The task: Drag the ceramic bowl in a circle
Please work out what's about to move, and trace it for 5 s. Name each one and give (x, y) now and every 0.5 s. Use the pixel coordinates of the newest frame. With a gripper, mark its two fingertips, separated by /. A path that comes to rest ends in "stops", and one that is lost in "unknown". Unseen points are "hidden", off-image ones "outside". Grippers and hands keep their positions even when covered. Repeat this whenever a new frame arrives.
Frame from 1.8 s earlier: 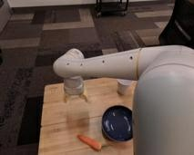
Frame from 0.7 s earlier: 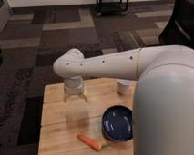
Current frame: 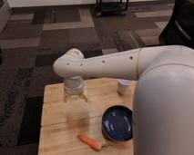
robot's right gripper: (68, 101)/(87, 99) (68, 101)/(87, 99) (68, 101)/(87, 99) (69, 102)/(88, 100) (83, 106)/(101, 107) (103, 112)/(122, 116) (103, 113)/(122, 117) (102, 113)/(120, 117) (101, 105)/(119, 109) (111, 100)/(128, 105) (124, 100)/(141, 108)

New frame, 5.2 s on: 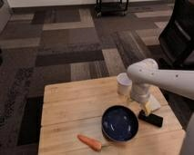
robot's right gripper: (130, 104)/(148, 113) (137, 110)/(156, 121) (137, 110)/(156, 121) (137, 110)/(156, 121) (137, 110)/(156, 121) (137, 110)/(156, 121) (135, 105)/(153, 116) (131, 106)/(150, 116) (138, 120)/(161, 130) (119, 130)/(143, 132) (100, 123)/(122, 120)

